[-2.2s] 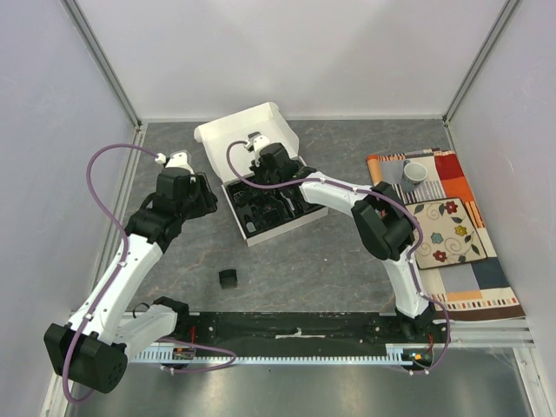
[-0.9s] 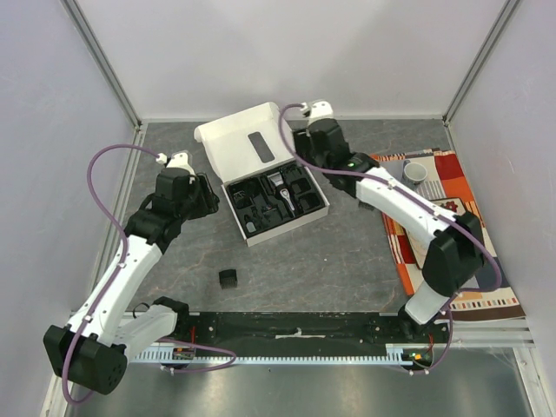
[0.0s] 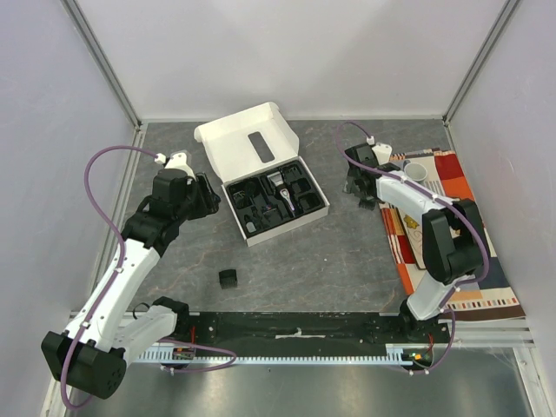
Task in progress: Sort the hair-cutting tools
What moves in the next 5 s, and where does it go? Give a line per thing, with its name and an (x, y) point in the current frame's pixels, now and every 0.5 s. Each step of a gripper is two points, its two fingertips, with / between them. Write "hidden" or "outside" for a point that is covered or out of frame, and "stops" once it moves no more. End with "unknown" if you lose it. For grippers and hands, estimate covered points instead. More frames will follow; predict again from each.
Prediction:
white hair clipper kit box with lid: (261, 174) (261, 174) (261, 174) (261, 174) (261, 174) (261, 174) (261, 174) (261, 174) (266, 173) (273, 172) (293, 201)
small black clipper guard: (367, 202) (367, 202) (366, 202) (363, 198) (352, 188) (341, 178) (332, 171) (328, 170) (323, 170) (317, 170) (318, 188)
robot's left gripper: (202, 202)/(219, 198) (202, 202)/(219, 198) (202, 202)/(220, 198) (203, 203)/(220, 199) (204, 203)/(221, 199) (209, 210)/(225, 205) (218, 201)/(233, 195) (222, 196)/(236, 191) (229, 194)/(238, 192) (237, 191)/(246, 192) (254, 195)/(257, 196)
robot's right gripper: (354, 189)/(377, 197) (357, 196)/(379, 206) (358, 198)/(378, 206) (360, 196)/(374, 202) (352, 190)/(367, 193) (331, 168)/(347, 165) (324, 168)/(340, 164) (322, 169)/(337, 165) (317, 169)/(332, 163) (311, 174)/(324, 164) (315, 182)/(328, 171)

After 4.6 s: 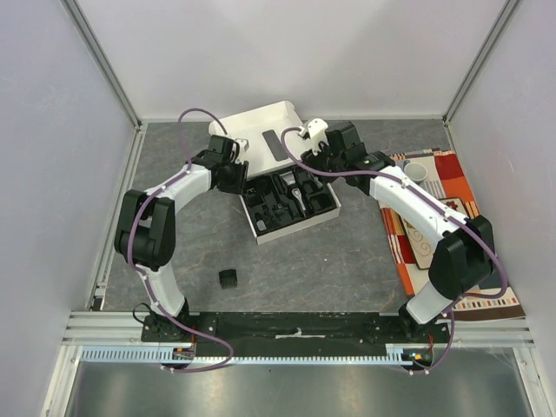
white hair clipper kit box with lid: (275, 172) (297, 206) (299, 213) stops
small black clipper guard: (316, 170) (319, 192) (319, 205) (317, 219) (317, 228) (318, 235) stops
robot's left gripper: (238, 191)/(247, 192) (257, 198)/(260, 199) (257, 199)/(261, 201) (248, 188)/(261, 194) (224, 201)/(240, 203) (228, 218)/(242, 220) (234, 219)/(248, 221) stops
robot's right gripper: (311, 176)/(324, 166) (316, 183)/(330, 172) (314, 202)/(327, 191) (311, 220)/(323, 208) (312, 230)/(322, 217) (311, 238)/(319, 225) (312, 244)/(321, 229) (312, 244)/(322, 228) (307, 240)/(317, 224) (310, 234)/(310, 234) (312, 238)/(312, 238)

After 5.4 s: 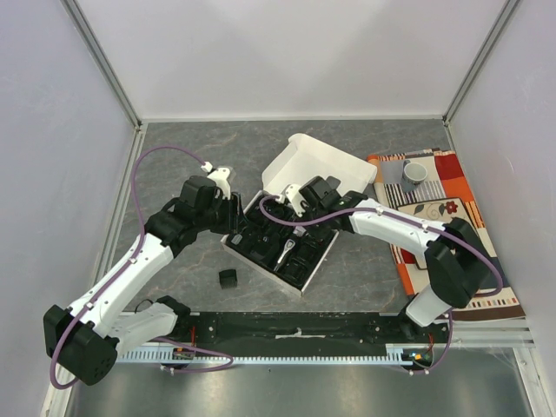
white hair clipper kit box with lid: (299, 213) (299, 213) (299, 213) (300, 211) (307, 201) (307, 189) stops
small black clipper guard: (319, 236) (319, 236) (319, 236) (318, 235) (315, 225) (314, 212) stops
robot's left gripper: (234, 220)/(248, 222) (222, 238)/(233, 237) (224, 257)/(227, 256) (232, 260)/(232, 260) (240, 244)/(240, 244) (241, 225)/(246, 224) (219, 265)/(233, 260) (215, 278)/(234, 270) (216, 279)/(237, 270) (215, 281)/(238, 273) (221, 278)/(238, 274)
robot's right gripper: (310, 236)/(312, 233) (309, 216)/(321, 206) (332, 225)/(333, 224) (341, 259)/(341, 259) (326, 252)/(326, 252) (323, 233)/(323, 233) (319, 231)/(325, 230) (314, 234)/(323, 232) (313, 237)/(324, 234) stops

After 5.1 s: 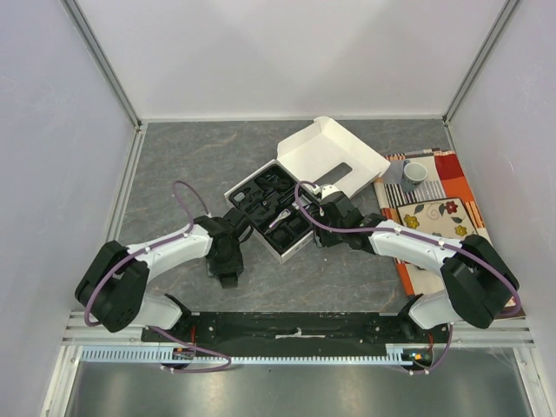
black comb attachment: (228, 278) (232, 249) (249, 224) (262, 206) (259, 199) (258, 201) (257, 203) (257, 204) (257, 206) stops
robot's left gripper: (221, 278)/(238, 274) (224, 244)/(242, 243) (236, 203)/(252, 209) (254, 199)/(266, 209) (254, 196)/(265, 205) (256, 195)/(267, 204) (253, 198)/(264, 207) stops

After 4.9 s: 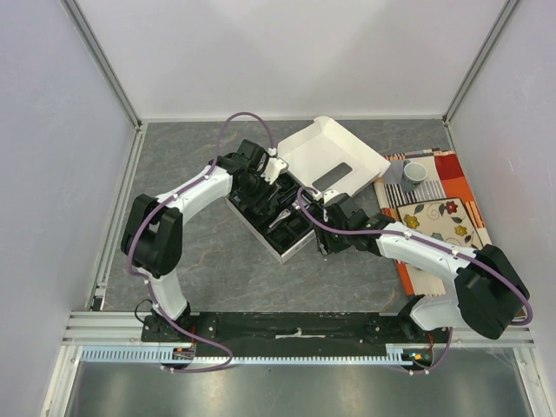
white hair clipper kit box with lid: (307, 189) (307, 189) (307, 189) (307, 189) (307, 189) (307, 189) (304, 188) (295, 187) (286, 191) (287, 201) (287, 201)
black comb attachment: (258, 208) (258, 211) (258, 211) (258, 211) (258, 211) (258, 211) (259, 213) (264, 223) (272, 236) (278, 247) (278, 248)
robot's left gripper: (253, 201)/(265, 212) (260, 203)/(260, 203) (259, 208)/(259, 208) (259, 208)/(259, 208) (244, 174)/(244, 174) (225, 169)/(225, 169) (236, 186)/(236, 186) (231, 201)/(231, 201) (241, 232)/(241, 232) (241, 240)/(241, 240) (216, 192)/(216, 192)
robot's right gripper: (318, 249)/(332, 244) (317, 248)/(332, 243) (317, 248)/(331, 243) (317, 248)/(331, 243) (319, 239)/(334, 234) (340, 225)/(340, 225) (334, 233)/(334, 233) (326, 223)/(326, 223) (333, 220)/(333, 220) (335, 229)/(335, 229) (351, 187)/(351, 187)

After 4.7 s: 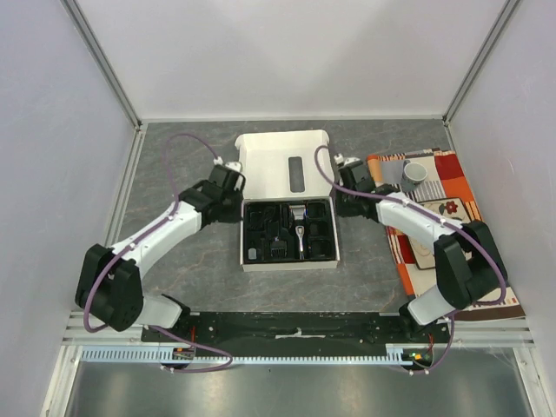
white hair clipper kit box with lid: (287, 201) (287, 201) (287, 201) (285, 197) (284, 194) (285, 206) (286, 215) stops
robot's left gripper: (238, 217)/(238, 217) (219, 181)/(219, 181) (233, 183)/(233, 183) (248, 178)/(248, 178) (249, 170)/(249, 170) (248, 172)/(248, 172) (245, 177)/(245, 177) (227, 184)/(227, 184) (226, 203)/(226, 203) (231, 205)/(231, 205) (238, 206)/(238, 206)
robot's right gripper: (339, 211)/(339, 211) (353, 181)/(353, 181) (332, 180)/(332, 180) (314, 181)/(314, 181) (315, 168)/(315, 168) (315, 166)/(315, 166) (317, 174)/(317, 174) (334, 176)/(334, 176) (340, 188)/(340, 188) (335, 196)/(335, 196) (332, 199)/(332, 199)

